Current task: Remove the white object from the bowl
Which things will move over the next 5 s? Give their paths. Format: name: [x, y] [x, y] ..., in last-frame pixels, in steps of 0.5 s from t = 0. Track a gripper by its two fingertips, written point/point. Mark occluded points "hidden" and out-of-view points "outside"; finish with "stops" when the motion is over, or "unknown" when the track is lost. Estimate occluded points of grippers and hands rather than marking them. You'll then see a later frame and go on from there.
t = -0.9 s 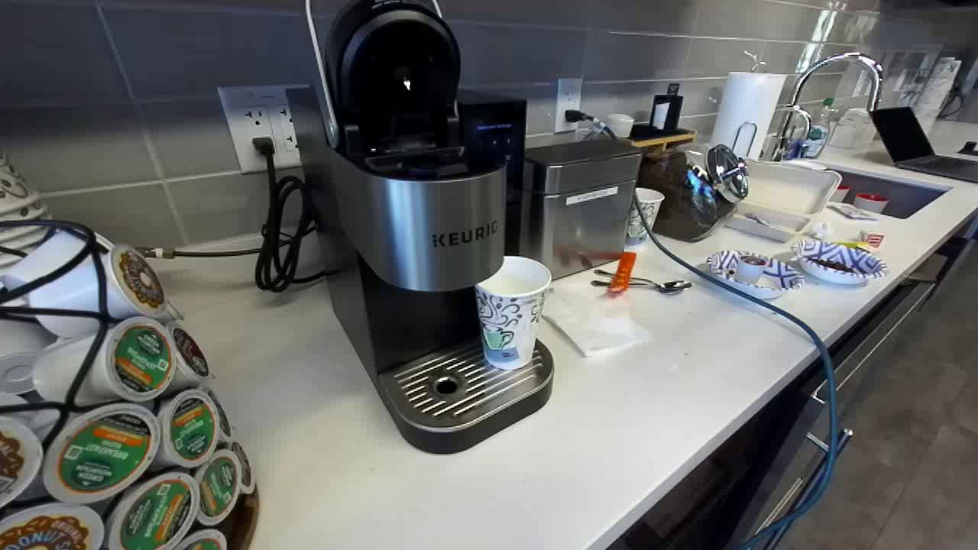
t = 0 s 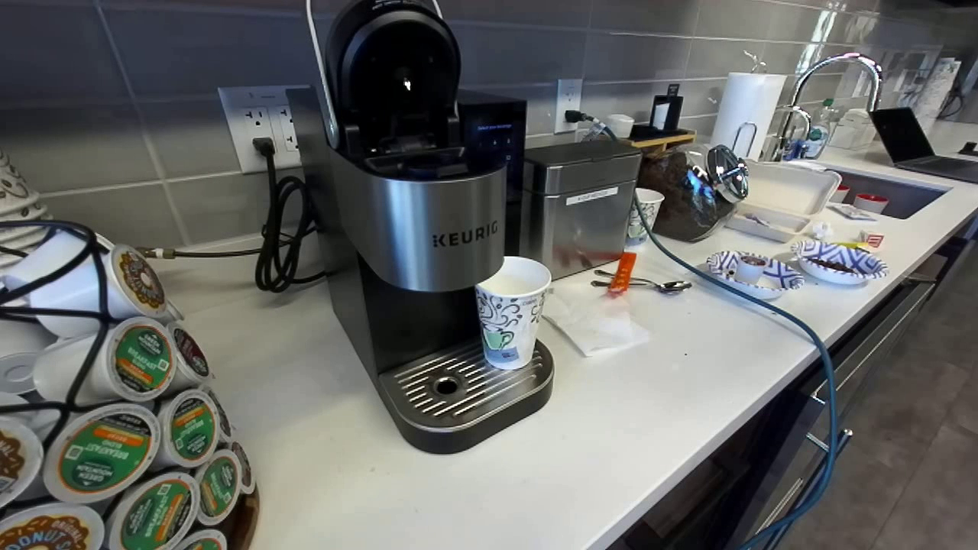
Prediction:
gripper: outside [837, 155]/[814, 125] [815, 159]/[786, 131] [735, 213]/[691, 201] [744, 238]/[697, 229] [787, 238]/[736, 233] [784, 252]/[731, 248] [788, 264]/[734, 257] [781, 267]/[730, 258] [768, 270]/[733, 264] [764, 267]/[735, 260]

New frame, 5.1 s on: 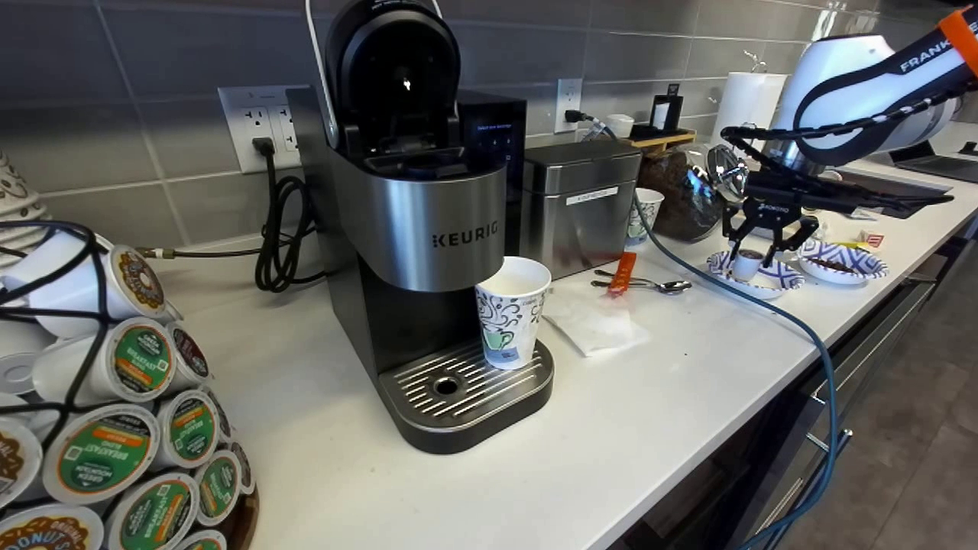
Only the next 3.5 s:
white coffee pod: [746, 266] [734, 226] [726, 212] [717, 240] [703, 272] [695, 321] [684, 354] [672, 382]
gripper: [763, 264]/[734, 258] [753, 210]/[724, 202] [747, 212]/[718, 203] [735, 243]/[706, 237] [727, 260]/[698, 260] [716, 310]/[684, 318] [692, 356]/[659, 363] [699, 360]/[651, 370]

